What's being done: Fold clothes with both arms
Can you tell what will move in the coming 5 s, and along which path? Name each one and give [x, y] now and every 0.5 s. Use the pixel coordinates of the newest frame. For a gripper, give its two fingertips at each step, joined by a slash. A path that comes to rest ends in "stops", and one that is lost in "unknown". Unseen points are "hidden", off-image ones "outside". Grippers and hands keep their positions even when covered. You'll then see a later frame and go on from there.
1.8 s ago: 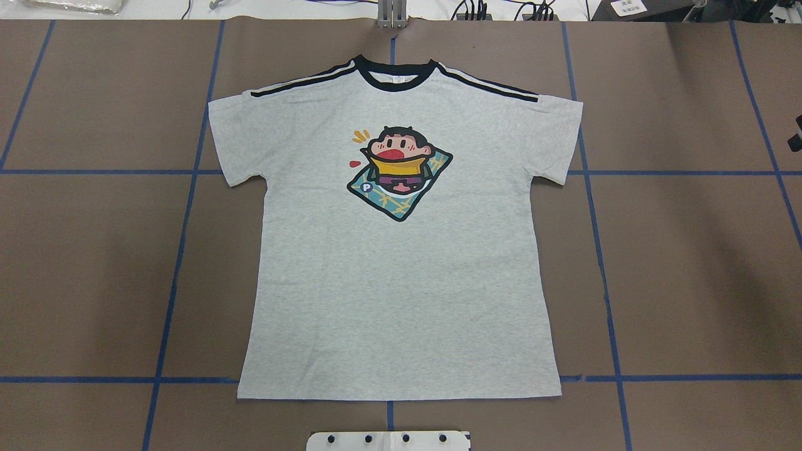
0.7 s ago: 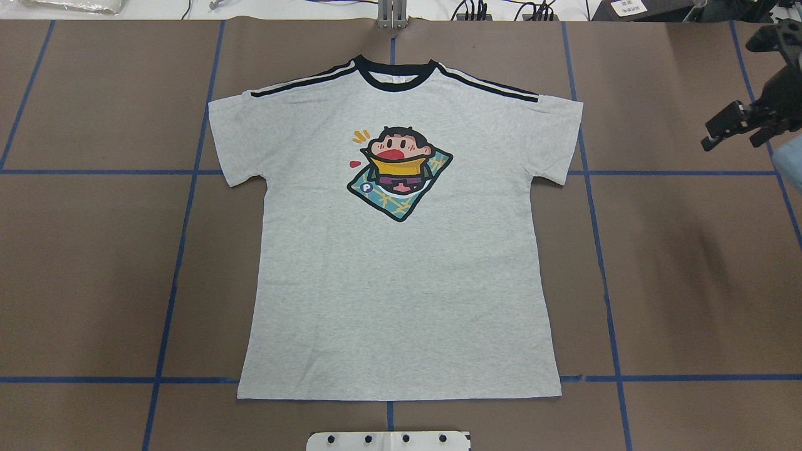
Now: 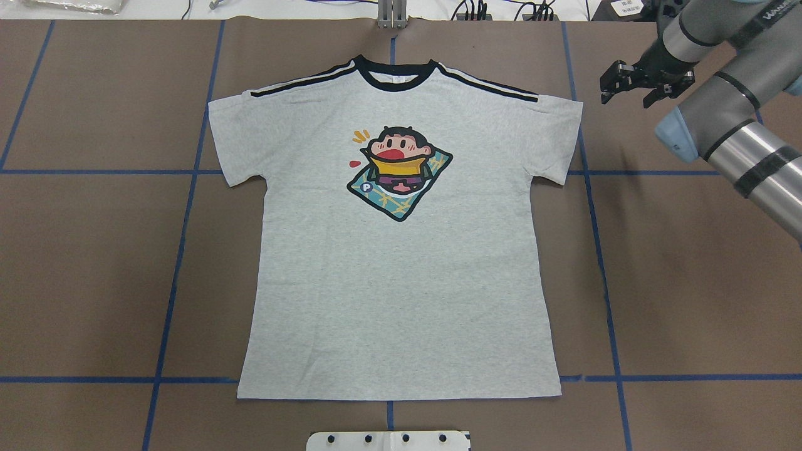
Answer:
robot's right gripper: [606, 103]/[645, 106] [578, 92]/[615, 97] [566, 95]/[601, 101] [564, 102]/[595, 109] [564, 107]/[588, 111] [570, 109]/[576, 110] [566, 104]/[567, 104] [523, 106]/[523, 106] [466, 106]/[466, 106] [459, 103]/[459, 103] [459, 100]/[460, 100]

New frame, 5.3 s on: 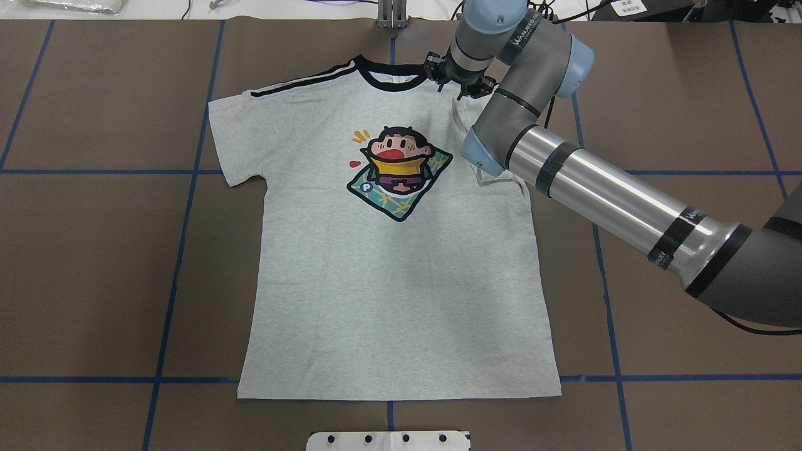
robot's left gripper: outside outside [65, 89]/[109, 92] [130, 105]/[169, 100] [174, 104]/[209, 99] [194, 106]/[223, 102] [204, 111]/[228, 107] [206, 113]/[225, 110] [210, 112]/[221, 111] [228, 102]/[229, 101] [281, 89]/[282, 89]
robot's right gripper: [443, 90]/[458, 96] [437, 63]/[476, 82] [502, 86]/[541, 107] [556, 97]/[595, 121] [566, 102]/[605, 126] stops

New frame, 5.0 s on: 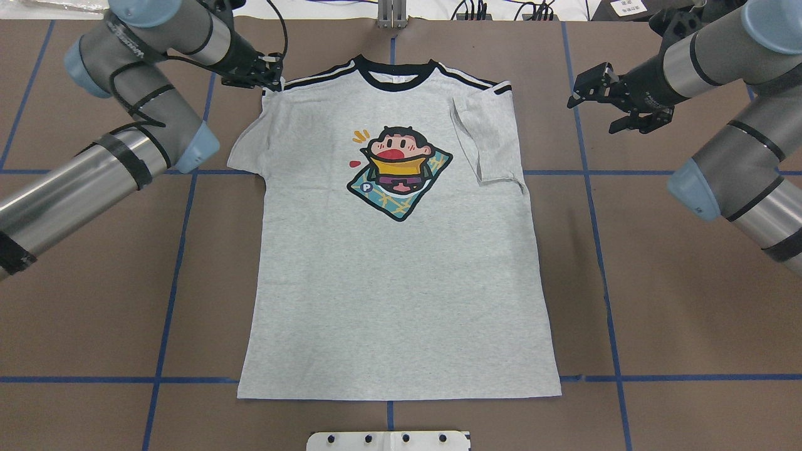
robot's left gripper: [279, 88]/[280, 88] [318, 96]/[319, 96] [318, 96]/[319, 96] [316, 94]/[320, 93] [305, 109]/[333, 103] [263, 150]/[292, 144] [216, 178]/[253, 172] stops
robot's right gripper: [570, 105]/[608, 128] [572, 107]/[611, 130] [572, 107]/[611, 130] [573, 106]/[611, 130] [570, 138]/[609, 160] [544, 209]/[587, 230] [527, 261]/[570, 287] [523, 319]/[564, 350] [523, 355]/[562, 390] [530, 365]/[569, 398] [533, 373]/[569, 405]

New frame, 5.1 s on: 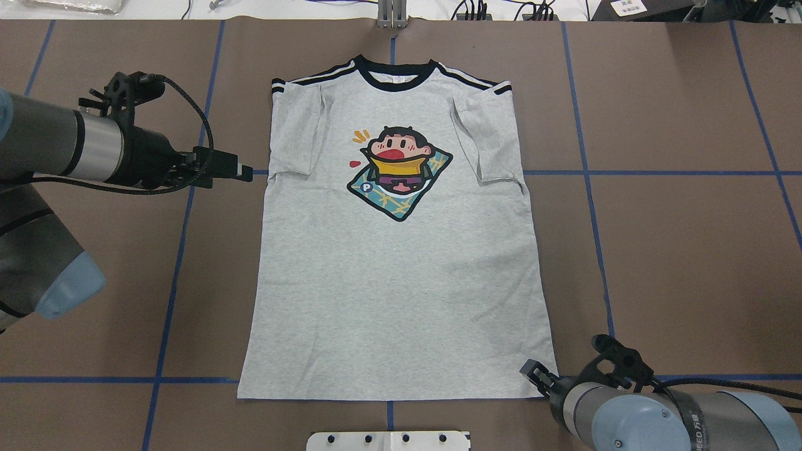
robot's left gripper: [215, 182]/[252, 176] [212, 183]/[249, 177] [211, 183]/[248, 177] [213, 192]/[249, 181] [214, 261]/[247, 242] [230, 328]/[264, 308] [229, 377]/[266, 357] [228, 405]/[265, 387] [230, 404]/[260, 388] [232, 400]/[256, 387] [244, 394]/[246, 393]
robot's right gripper: [533, 375]/[569, 406] [537, 379]/[567, 404] [547, 387]/[554, 393] [545, 390]/[546, 390] [540, 397]/[541, 398] stops

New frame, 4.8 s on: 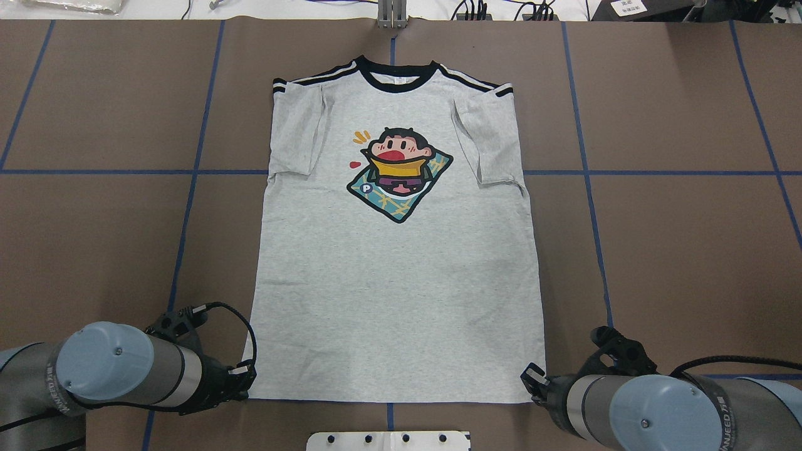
grey cartoon T-shirt: [396, 242] [397, 244] [398, 250] [397, 247] [399, 206] [398, 176] [395, 163] [392, 155] [390, 147] stops
robot's left gripper: [241, 395]/[248, 392] [250, 395]/[251, 394] [251, 401]/[253, 400] [253, 364]/[254, 363] [270, 237]/[272, 236] [259, 156]/[260, 155] [261, 112]/[262, 112] [264, 88]/[265, 88] [256, 77]/[257, 77] [257, 77]/[258, 77] [244, 70]/[258, 65]
robot's right gripper: [538, 396]/[538, 397] [538, 396]/[539, 397] [545, 411]/[546, 412] [551, 368]/[552, 369] [524, 260]/[525, 261] [541, 170]/[542, 170] [530, 121]/[530, 121] [520, 96]/[520, 96] [527, 84]/[527, 85] [522, 85]/[522, 85] [514, 79]/[520, 84]

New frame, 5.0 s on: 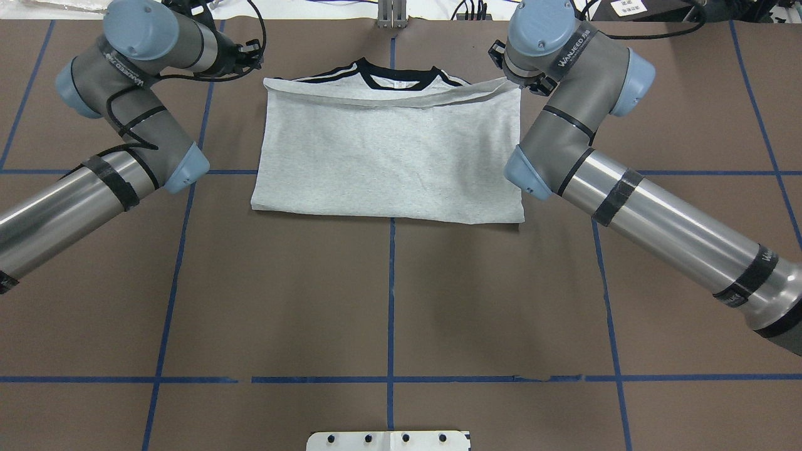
grey cartoon T-shirt: [390, 147] [390, 147] [390, 147] [390, 147] [390, 147] [401, 163] [438, 217] [468, 273] [479, 317] stops
robot's left gripper: [245, 70]/[258, 66] [231, 58]/[251, 52] [230, 56]/[252, 50] [231, 55]/[253, 49] [231, 55]/[253, 49] [232, 55]/[254, 48] [242, 71]/[264, 64] [255, 97]/[275, 87] [275, 178]/[297, 163] [304, 279]/[331, 259] [306, 298]/[330, 281]
robot's right gripper: [514, 79]/[520, 83] [508, 97]/[524, 111] [509, 164]/[529, 182] [508, 197]/[528, 214] [511, 206]/[530, 221] [519, 217]/[521, 218] [556, 289]/[557, 290] [557, 433]/[559, 435] outside [511, 286]/[553, 325] [511, 238]/[550, 276]

